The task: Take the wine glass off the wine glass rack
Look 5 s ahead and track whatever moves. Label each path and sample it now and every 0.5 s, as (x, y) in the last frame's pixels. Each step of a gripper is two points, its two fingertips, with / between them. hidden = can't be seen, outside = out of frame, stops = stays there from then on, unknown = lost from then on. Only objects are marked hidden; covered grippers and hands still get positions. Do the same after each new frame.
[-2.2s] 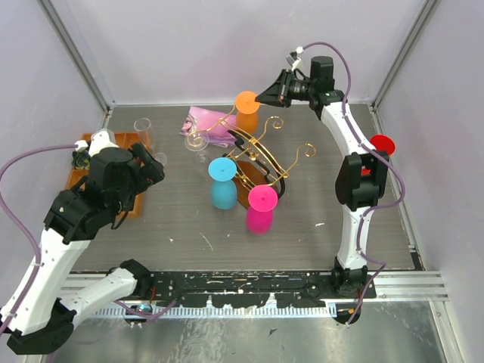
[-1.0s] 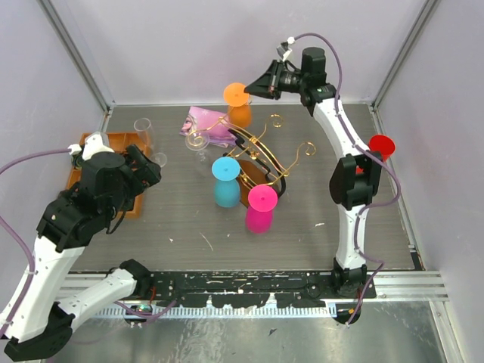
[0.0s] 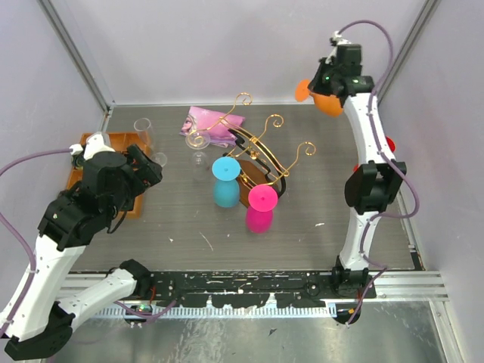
orange plastic wine glass: (323, 101) (363, 123) (369, 130) (369, 134) (360, 134) stops
robot's left gripper: (133, 180)/(159, 165) (137, 176)/(164, 163) (137, 174)/(163, 160) (133, 175)/(159, 160) (132, 176)/(158, 162) (132, 176)/(158, 162) (133, 176)/(159, 162) (131, 178)/(157, 163) (148, 179)/(175, 168) (164, 180)/(190, 170) (166, 179)/(193, 168)
robot's right gripper: (310, 87)/(310, 88) (338, 116)/(338, 116) (340, 130)/(341, 130) (343, 145)/(344, 145) (337, 154)/(349, 147) (325, 150)/(340, 145) (298, 150)/(314, 148) (309, 104)/(324, 105) (302, 137)/(316, 138) (283, 192)/(293, 197) (271, 198)/(279, 202)

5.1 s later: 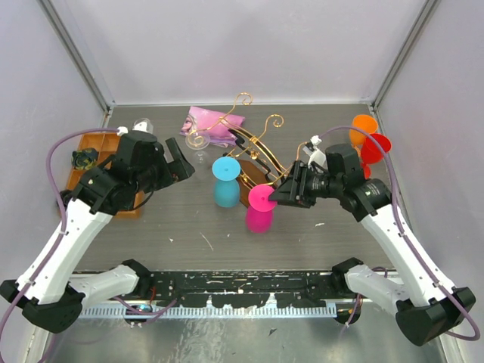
magenta plastic wine glass: (260, 212) (268, 206) (264, 205) (262, 202) (261, 198) (252, 195) (262, 187) (278, 192) (292, 201) (282, 196) (301, 192)
clear wine glass: (200, 157) (200, 156) (200, 154) (199, 151) (198, 148) (198, 148) (202, 149) (205, 156) (208, 164) (203, 162) (203, 162)
blue plastic wine glass: (227, 185) (227, 184) (225, 182) (223, 180) (222, 178) (220, 178) (229, 174) (238, 179) (244, 187) (238, 184) (238, 184)
robot's left gripper: (166, 179)/(192, 168) (165, 180)/(191, 169) (163, 181)/(189, 170) (163, 181)/(189, 171) (163, 184)/(189, 173) (164, 187)/(189, 176) (159, 188)/(185, 177) stops
robot's right gripper: (269, 198)/(277, 201) (267, 195)/(267, 195) (262, 193)/(262, 193) (261, 188)/(261, 188) (260, 185)/(261, 186) (247, 190)/(247, 190) (257, 173)/(258, 173) (280, 191)/(280, 191) (284, 192)/(285, 192) (272, 183)/(272, 183) (293, 180)/(294, 180)

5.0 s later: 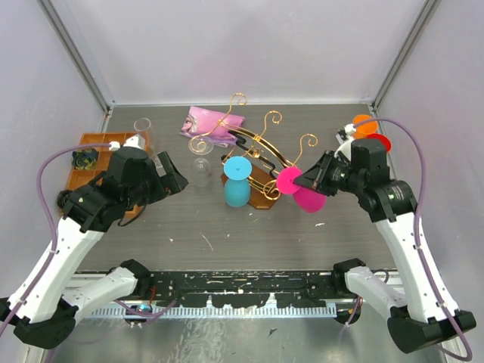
magenta plastic wine glass: (303, 192) (339, 208) (341, 212) (319, 202) (305, 195) (314, 194) (354, 215) (377, 231) (382, 232) (377, 223) (370, 216)
clear wine glass: (203, 162) (203, 162) (203, 162) (200, 161) (191, 159) (186, 159) stops
gold wire glass rack: (256, 158) (256, 158) (256, 158) (252, 157) (243, 154) (239, 152) stops
blue plastic wine glass: (237, 184) (237, 184) (237, 184) (234, 183) (226, 180) (222, 178) stops
robot's right gripper: (296, 181)/(296, 181) (321, 194)/(322, 194) (321, 199)/(321, 199) (295, 191)/(295, 191) (281, 183)/(281, 184) (288, 181)/(288, 182) (332, 200)/(333, 200) (348, 219)/(348, 219) (354, 226)/(354, 226) (350, 224)/(351, 224) (341, 224)/(345, 223)

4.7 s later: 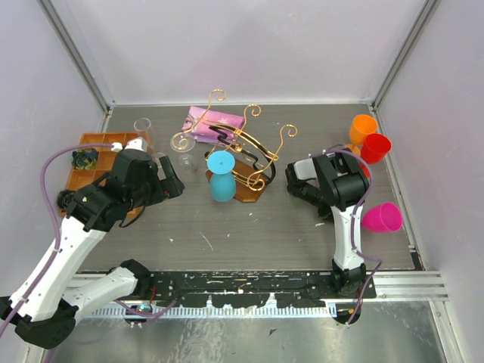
magenta plastic wine glass: (375, 219) (366, 215) (358, 214) (355, 214) stops
robot's left gripper: (155, 193)/(182, 185) (155, 193)/(182, 185) (155, 193)/(182, 185) (155, 193)/(183, 185) (155, 191)/(182, 183) (147, 186)/(176, 179) (168, 168)/(192, 163) (159, 147)/(173, 140) (153, 144)/(171, 132) (155, 145)/(174, 132) (151, 147)/(170, 133)
robot's right gripper: (348, 224)/(349, 224) (340, 224)/(346, 222) (333, 224)/(345, 221) (328, 224)/(342, 221) (302, 215)/(319, 216) (305, 178)/(324, 184) (283, 165)/(309, 171) (269, 153)/(294, 158) (224, 149)/(240, 151) (199, 142)/(212, 143) (190, 140)/(199, 141)

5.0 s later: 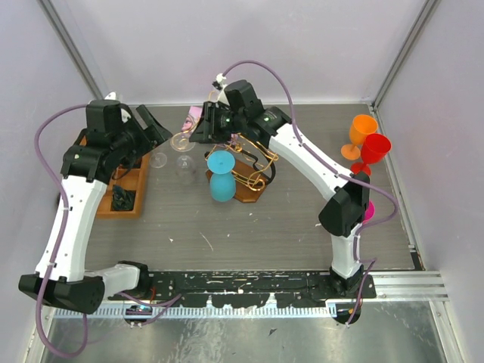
clear wine glass: (186, 159) (189, 155) (188, 151) (187, 151) (189, 146) (202, 143) (213, 148) (223, 146) (221, 133) (205, 135) (200, 138)
robot's left gripper: (150, 147)/(170, 134) (149, 149)/(169, 135) (147, 150)/(168, 136) (146, 152)/(168, 137) (145, 154)/(168, 139) (144, 155)/(167, 140) (141, 148)/(163, 133) (156, 117)/(177, 105) (160, 110)/(180, 103) (163, 115)/(182, 110) (171, 113)/(186, 112)
robot's right gripper: (190, 141)/(199, 142) (185, 143)/(191, 144) (183, 141)/(183, 141) (180, 141)/(180, 141) (185, 132)/(185, 132) (203, 132)/(203, 132) (210, 135)/(210, 135) (218, 170)/(218, 169) (220, 161)/(220, 160) (203, 180)/(203, 179) (200, 181)/(200, 180)

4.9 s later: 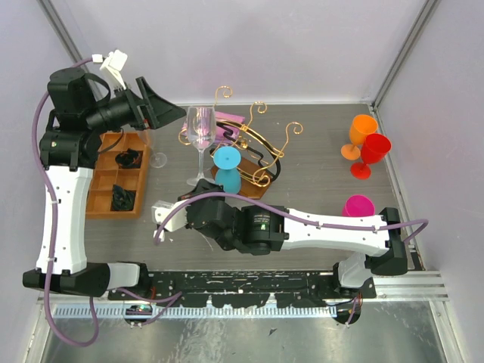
clear wine glass: (201, 138) (185, 144) (181, 142) (180, 141) (179, 141) (167, 145) (152, 163) (148, 171) (154, 172) stops
robot's left gripper: (170, 112)/(185, 111) (177, 115)/(191, 116) (177, 128)/(193, 128) (177, 128)/(192, 128) (177, 127)/(190, 127) (165, 127)/(181, 127) (139, 148)/(160, 145) (126, 153)/(147, 147) (138, 157)/(158, 152) (138, 161)/(158, 155) (138, 167)/(159, 161)
robot's right gripper: (200, 181)/(200, 180) (187, 187)/(187, 186) (183, 185)/(183, 184) (182, 186)/(182, 185) (182, 186)/(182, 185) (187, 194)/(190, 167) (223, 175)/(244, 144) (229, 175)/(253, 143) (246, 165)/(275, 135) (245, 162)/(273, 133) (244, 168)/(272, 140)

